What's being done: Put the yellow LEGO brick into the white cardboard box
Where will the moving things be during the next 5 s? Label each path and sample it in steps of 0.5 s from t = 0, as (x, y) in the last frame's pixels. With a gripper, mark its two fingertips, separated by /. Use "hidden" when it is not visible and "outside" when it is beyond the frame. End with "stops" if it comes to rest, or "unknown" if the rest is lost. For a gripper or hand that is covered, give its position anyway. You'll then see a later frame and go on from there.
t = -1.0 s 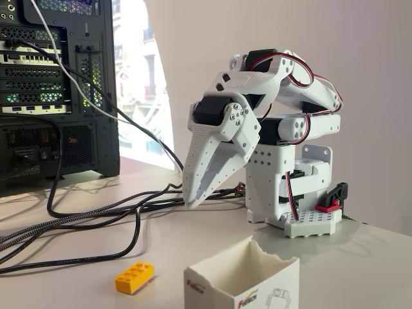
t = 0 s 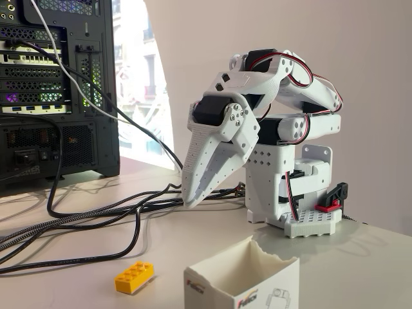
yellow LEGO brick: (135, 277) (135, 277) (135, 277) (135, 277) (135, 277) (135, 277) (135, 277) (145, 279) (150, 271) (175, 235) (200, 200)
gripper: (187, 202)/(187, 202) (184, 196)/(184, 196) (164, 198)/(163, 198) (154, 235)/(153, 235) (144, 260)/(128, 254) (146, 276)/(107, 261) (149, 296)/(113, 283) (156, 292)/(138, 286) (155, 285)/(139, 281) (144, 219)/(123, 216) (213, 214)/(191, 210)

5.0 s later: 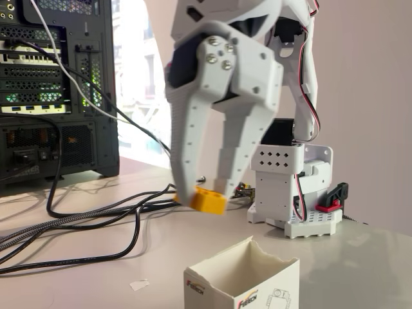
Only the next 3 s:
yellow LEGO brick: (200, 200) (238, 198) hidden hidden hidden hidden hidden
gripper: (213, 214)/(191, 210) (252, 214)/(231, 209) (255, 217)/(225, 211) (240, 201)/(240, 201) (211, 198)/(211, 198) (199, 200)/(199, 200) (189, 202)/(189, 202)

